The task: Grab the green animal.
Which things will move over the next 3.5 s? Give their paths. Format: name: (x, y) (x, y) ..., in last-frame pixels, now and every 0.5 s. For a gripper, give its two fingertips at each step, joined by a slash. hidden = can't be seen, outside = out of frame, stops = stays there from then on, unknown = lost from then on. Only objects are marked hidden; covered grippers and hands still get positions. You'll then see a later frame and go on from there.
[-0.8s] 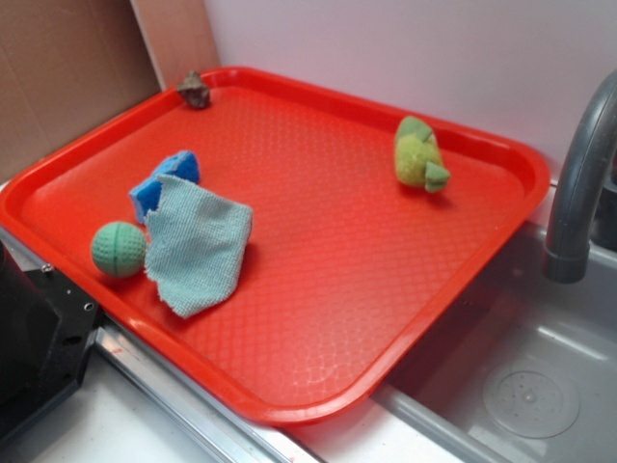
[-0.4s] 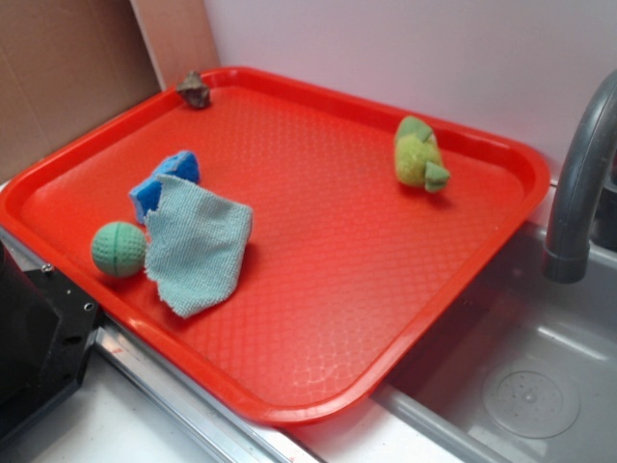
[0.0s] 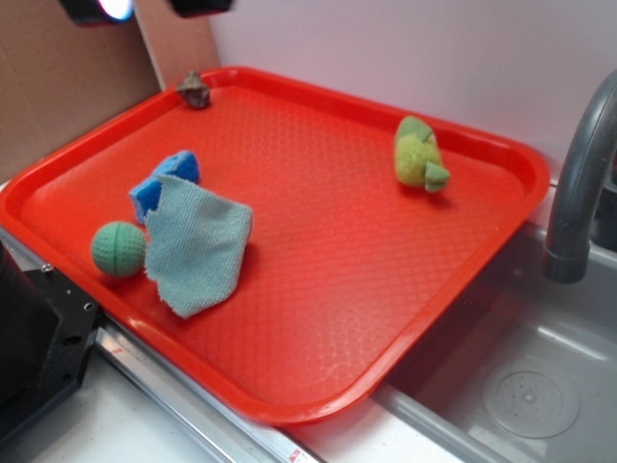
green plush animal: (419, 155) (419, 155) (419, 155) (419, 155) (410, 159) (296, 103) (168, 56) (136, 15)
black robot gripper: (120, 15)/(177, 10) (180, 34)/(240, 26) (276, 78)/(337, 75) (370, 136)/(429, 137) (388, 164)/(431, 170) (280, 106)/(318, 119) (152, 57)/(187, 68) (123, 15)/(157, 24)

